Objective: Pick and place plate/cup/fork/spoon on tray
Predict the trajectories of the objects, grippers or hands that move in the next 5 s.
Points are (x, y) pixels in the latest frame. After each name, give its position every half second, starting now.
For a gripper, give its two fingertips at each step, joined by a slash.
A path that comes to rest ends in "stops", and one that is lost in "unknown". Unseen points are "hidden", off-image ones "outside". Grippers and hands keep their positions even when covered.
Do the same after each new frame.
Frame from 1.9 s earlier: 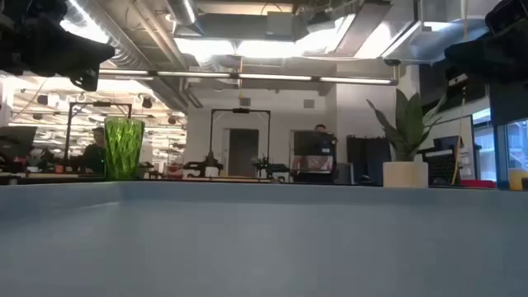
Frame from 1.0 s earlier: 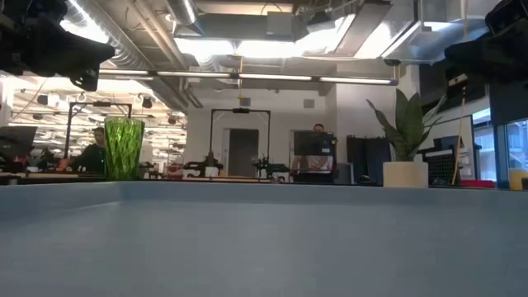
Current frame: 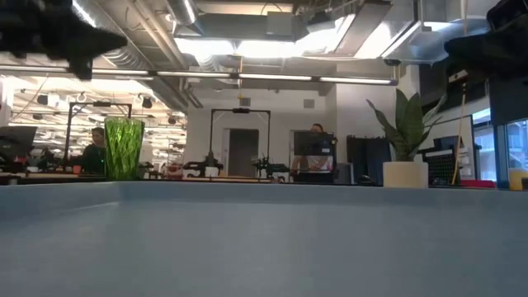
robot's left gripper: (126, 37)/(126, 37) (134, 6)/(134, 6) (134, 21)/(134, 21) (117, 44)/(117, 44) (114, 50)/(119, 45) (134, 35)/(140, 32) (144, 53)/(150, 48) (138, 86)/(146, 84) (137, 113)/(144, 114) (135, 120)/(142, 121) (135, 129)/(140, 131)
robot's right gripper: (450, 42)/(446, 44) (440, 17)/(437, 19) outside/(428, 2) outside outside outside outside outside stops

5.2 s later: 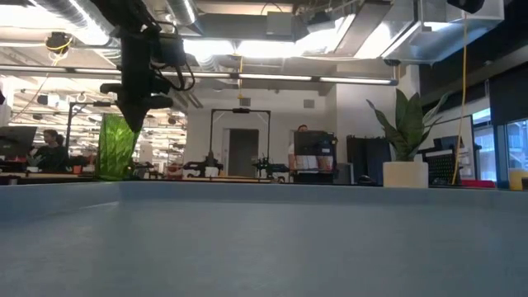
green faceted cup: (117, 148) (148, 93) (173, 51) (177, 63) (187, 93) (189, 105) (191, 117) (186, 117) (182, 117) stops
robot's left gripper: (137, 132)/(137, 132) (162, 84)/(162, 84) (165, 5)/(165, 4) (178, 0)/outside (180, 34)/(180, 33) (181, 61)/(180, 61) (182, 64)/(179, 61) (180, 63)/(175, 58) (186, 35)/(182, 30) outside outside

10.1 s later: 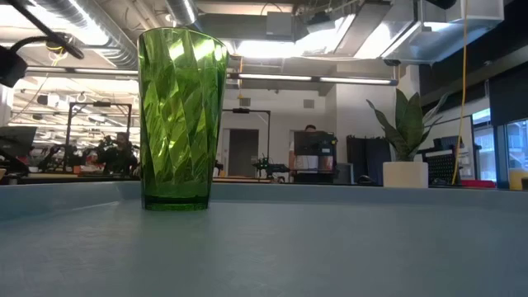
green faceted cup: (181, 117) (181, 117) (187, 117) (194, 117) stops
orange plate: (2, 173) hidden hidden (15, 139) hidden hidden hidden (337, 23) (344, 86) (356, 190) (361, 214)
robot's left gripper: outside outside outside outside outside outside outside (312, 0)/(312, 0) (333, 91)/(333, 91) (324, 155)/(324, 155) (333, 154)/(334, 153)

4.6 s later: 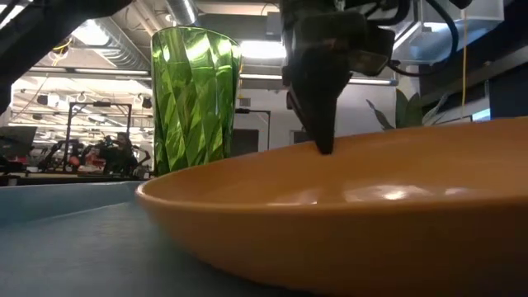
robot's left gripper: (326, 154)/(326, 154) (332, 154)/(334, 153) (335, 45)/(337, 42) outside outside outside outside outside outside outside outside
robot's right gripper: outside outside outside (443, 9)/(442, 10) outside outside outside outside outside outside outside

